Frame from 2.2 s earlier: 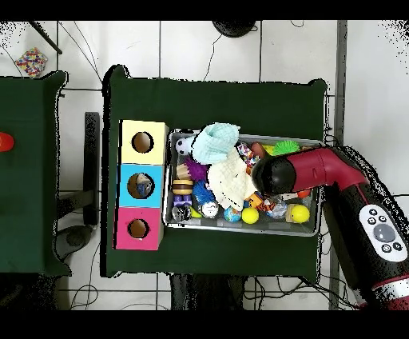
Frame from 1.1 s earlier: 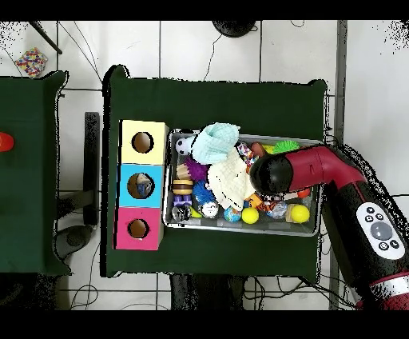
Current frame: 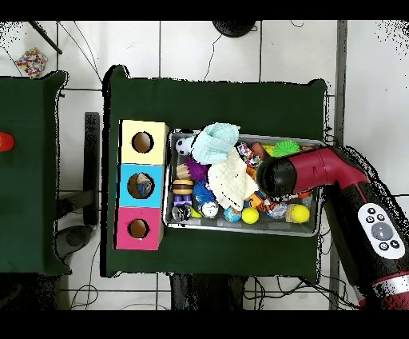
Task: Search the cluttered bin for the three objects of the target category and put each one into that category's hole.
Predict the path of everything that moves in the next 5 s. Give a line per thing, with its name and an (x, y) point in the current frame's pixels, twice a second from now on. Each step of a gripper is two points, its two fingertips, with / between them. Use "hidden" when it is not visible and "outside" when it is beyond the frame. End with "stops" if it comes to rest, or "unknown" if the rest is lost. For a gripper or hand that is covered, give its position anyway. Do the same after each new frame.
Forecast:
gripper: (280, 195)/(279, 183) (277, 198)/(276, 187) (283, 202)/(281, 191) (285, 203)/(284, 191) (285, 204)/(284, 192) (286, 208)/(286, 196) (287, 208)/(286, 197) (286, 208)/(286, 197) (285, 208)/(285, 197) (281, 209)/(281, 197) (278, 208)/(278, 197)

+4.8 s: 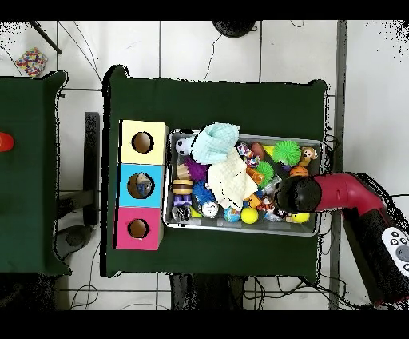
gripper: (279, 208)/(279, 196) (278, 208)/(278, 196) (278, 208)/(278, 196) (277, 209)/(277, 197) (270, 214)/(266, 203) (272, 212)/(266, 202) (272, 209)/(266, 199) (270, 208)/(264, 198) (270, 209)/(264, 199) stops

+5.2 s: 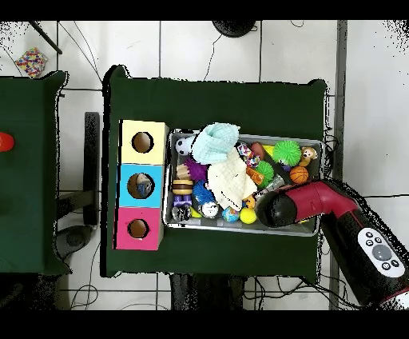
striped toy tiger: hidden hidden (260, 200) (265, 196) (257, 187) (238, 184) (220, 183) (220, 182) (230, 180) (238, 173) (238, 171)
gripper: (265, 208)/(260, 200) (261, 203)/(260, 202) (263, 204)/(262, 203) (274, 198)/(273, 196) (256, 189)/(256, 187) (238, 185)/(237, 183) (221, 187)/(220, 182) (223, 192)/(220, 181) (242, 190)/(239, 179) (255, 187)/(252, 175) (255, 195)/(250, 184)

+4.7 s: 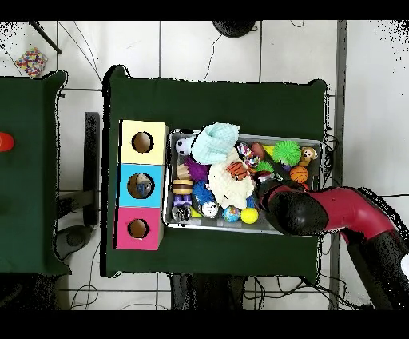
gripper: (256, 187)/(253, 175) (255, 199)/(249, 188) (262, 208)/(254, 199) (272, 214)/(264, 205) (280, 219)/(272, 209) (277, 221)/(270, 211) (276, 221)/(269, 212) (276, 220)/(269, 210) (274, 214)/(269, 203) (270, 212)/(265, 202) (270, 204)/(264, 194)

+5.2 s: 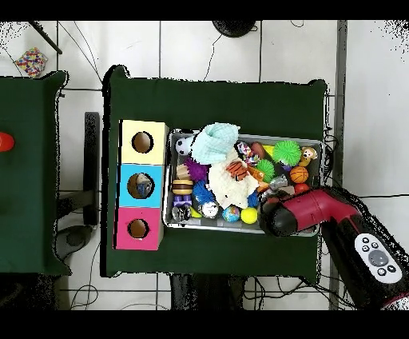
gripper: (273, 202)/(266, 193) (276, 200)/(268, 191) (278, 200)/(271, 191) (283, 203)/(275, 194) (283, 207)/(276, 197) (281, 216)/(276, 206) (280, 216)/(276, 205) (279, 216)/(276, 205) (275, 209)/(275, 206) stops

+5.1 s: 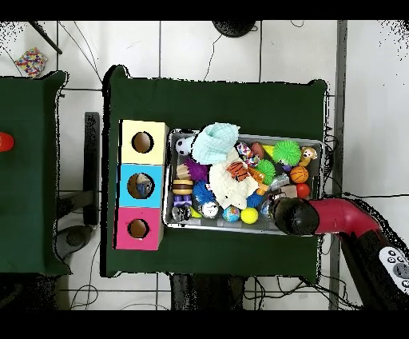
plastic-wrapped blue toy: (270, 209) (273, 201) (273, 193) (272, 193) (272, 193) hidden hidden hidden hidden hidden hidden
gripper: (275, 206)/(275, 206) (281, 202)/(281, 201) (282, 202)/(282, 202) (278, 206)/(278, 206) (264, 195)/(264, 193) (256, 199)/(249, 189) (262, 201)/(255, 191) (271, 204)/(264, 193) (271, 201)/(265, 190) (271, 197)/(265, 187) (276, 191)/(270, 181)

